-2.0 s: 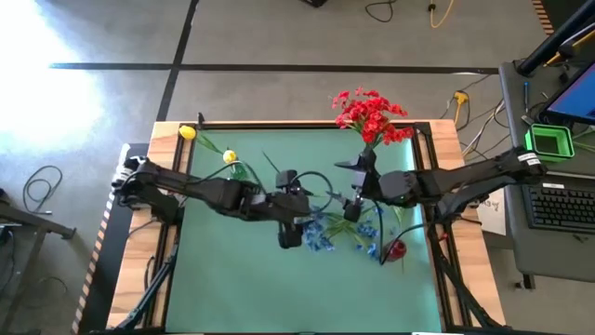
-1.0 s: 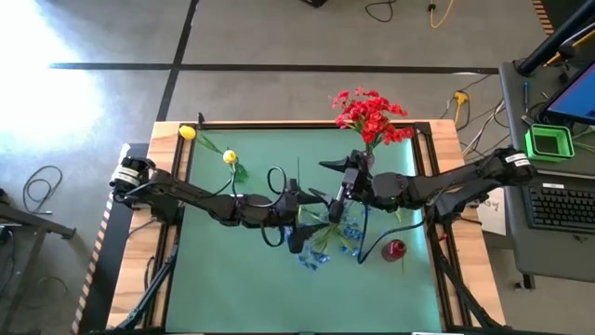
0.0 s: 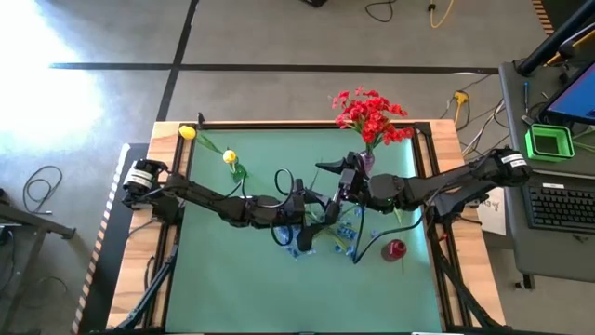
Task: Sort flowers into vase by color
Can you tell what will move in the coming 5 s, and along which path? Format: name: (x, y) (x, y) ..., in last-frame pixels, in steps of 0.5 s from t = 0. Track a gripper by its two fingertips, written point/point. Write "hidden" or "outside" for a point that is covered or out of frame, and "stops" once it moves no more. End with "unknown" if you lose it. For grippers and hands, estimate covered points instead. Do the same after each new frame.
robot's left gripper: (331, 201)/(335, 222) (333, 212)/(333, 214) (333, 214)/(333, 214) (333, 220)/(333, 220) (327, 221)/(327, 222) (323, 208)/(326, 220) (334, 197)/(338, 209) (348, 195)/(352, 205) (346, 200)/(346, 201) (342, 217)/(342, 217) (342, 227)/(342, 227)
robot's right gripper: (306, 189)/(316, 165) (306, 189)/(316, 166) (306, 193)/(315, 172) (306, 190)/(315, 169) (313, 180)/(326, 162) (325, 171)/(343, 157) (324, 169)/(341, 157) (323, 171)/(340, 158) (323, 173)/(340, 159) (322, 182)/(336, 169) (327, 184)/(342, 171)

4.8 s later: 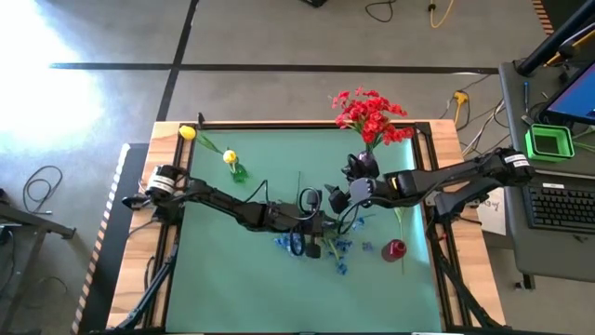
blue flower bunch: (293, 222) (291, 222) (291, 221) (291, 217) (291, 215) (291, 215) (291, 215) (289, 213) stops
blue flower bunch: (321, 231) (320, 231) (321, 229) (322, 225) (323, 223) (323, 224) (323, 224) (323, 219) stops
blue flower bunch: (337, 240) (337, 240) (337, 239) (339, 232) (340, 227) (340, 227) (340, 227) (340, 221) (339, 213) stops
robot's left gripper: (343, 226)/(343, 226) (340, 229)/(340, 229) (334, 206)/(335, 214) (334, 189)/(339, 203) (336, 185)/(340, 194) (339, 190)/(339, 190) (341, 197)/(341, 197) (331, 189)/(331, 189) stops
robot's right gripper: (326, 184)/(342, 171) (327, 184)/(342, 172) (325, 165)/(342, 161) (325, 163)/(342, 160) (325, 163)/(342, 159) (325, 164)/(342, 159) (325, 164)/(342, 160) (324, 170)/(341, 164) (325, 171)/(342, 164) (326, 171)/(343, 164) (329, 161)/(347, 157)

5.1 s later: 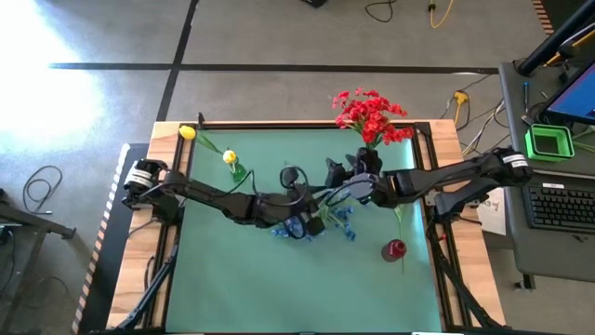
blue flower bunch: (325, 217) (324, 216) (324, 216) (324, 216) (322, 216) (324, 220) (330, 222) (345, 228) (334, 233) (334, 237) (335, 244)
blue flower bunch: (338, 212) (338, 212) (338, 212) (338, 212) (336, 214) (336, 219) (340, 221) (378, 226) (370, 235) (361, 243) (359, 252)
robot's left gripper: (329, 188)/(330, 191) (331, 181)/(337, 191) (333, 182)/(333, 182) (328, 181)/(328, 181) (330, 194)/(330, 194) (332, 204)/(332, 204) (336, 202)/(337, 208) (318, 210)/(317, 225) (326, 208)/(325, 224) (341, 208)/(339, 228) (354, 207)/(351, 225)
robot's right gripper: (327, 158)/(345, 155) (324, 161)/(342, 157) (322, 163)/(340, 158) (321, 165)/(339, 159) (320, 167)/(338, 160) (321, 168)/(338, 160) (330, 159)/(344, 146) (345, 175)/(346, 152) (339, 190)/(335, 161) (340, 201)/(332, 169) (339, 201)/(331, 170)

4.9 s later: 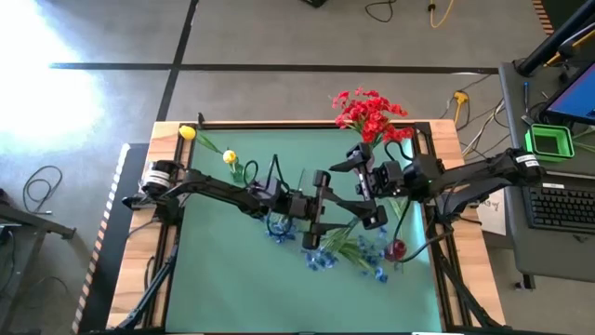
blue flower bunch: (334, 243) (340, 248) (337, 248) (337, 240) (336, 228) (333, 221) (338, 217) (342, 221) (348, 227) (347, 235) (348, 234)
robot's left gripper: (353, 208)/(350, 226) (354, 207)/(352, 220) (360, 210)/(358, 222) (362, 212)/(361, 218) (361, 211)/(361, 212) (364, 208)/(364, 208) (368, 200)/(368, 200) (368, 206)/(368, 206) (368, 203)/(368, 203) (365, 208)/(365, 208) (361, 211)/(356, 224)
robot's right gripper: (339, 201)/(331, 169) (338, 199)/(331, 168) (336, 199)/(329, 169) (334, 199)/(328, 170) (333, 200)/(327, 172) (337, 195)/(331, 169) (336, 193)/(328, 175) (334, 199)/(331, 183) (340, 203)/(341, 186) (339, 199)/(341, 182) (339, 192)/(342, 175)

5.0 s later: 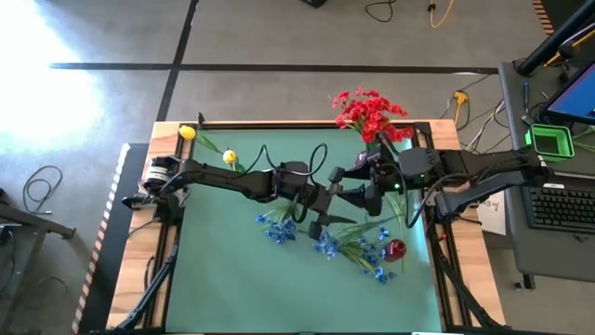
blue flower bunch: (348, 234) (345, 223) (347, 230) (345, 228) (342, 219) (348, 208) (358, 215) (355, 215) (351, 217) (351, 213) (356, 208)
robot's left gripper: (361, 211)/(356, 224) (336, 209)/(332, 224) (353, 198)/(347, 222) (371, 200)/(367, 222) (369, 209)/(369, 210) (366, 178)/(366, 178) (366, 176)/(366, 176) (369, 201)/(369, 201) (367, 210)/(367, 211) (361, 205)/(359, 214) (362, 199)/(358, 217)
robot's right gripper: (339, 192)/(342, 175) (341, 178)/(345, 159) (336, 178)/(342, 159) (336, 178)/(342, 160) (336, 179)/(342, 160) (336, 182)/(341, 163) (334, 175)/(336, 158) (325, 164)/(330, 148) (331, 160)/(339, 141) (337, 165)/(346, 145) (340, 174)/(348, 154)

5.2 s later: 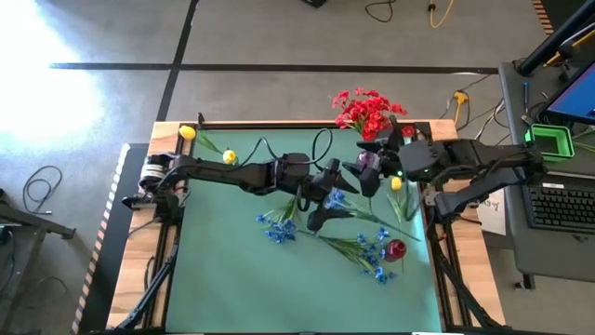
blue flower bunch: (359, 211) (348, 198) (337, 186) (329, 185) (324, 187) (322, 179) (321, 184) (321, 188) (318, 182) (317, 185) (324, 189)
robot's left gripper: (358, 196)/(353, 217) (336, 197)/(333, 218) (335, 194)/(335, 216) (331, 190)/(336, 213) (331, 191)/(337, 214) (320, 170)/(330, 186) (324, 167)/(330, 178) (328, 173)/(328, 174) (329, 176)/(329, 176) (327, 178)/(327, 178) (332, 202)/(332, 202)
robot's right gripper: (343, 165)/(356, 147) (341, 153)/(359, 138) (341, 136)/(366, 128) (336, 136)/(359, 133) (329, 135)/(350, 135) (325, 139)/(346, 139) stops

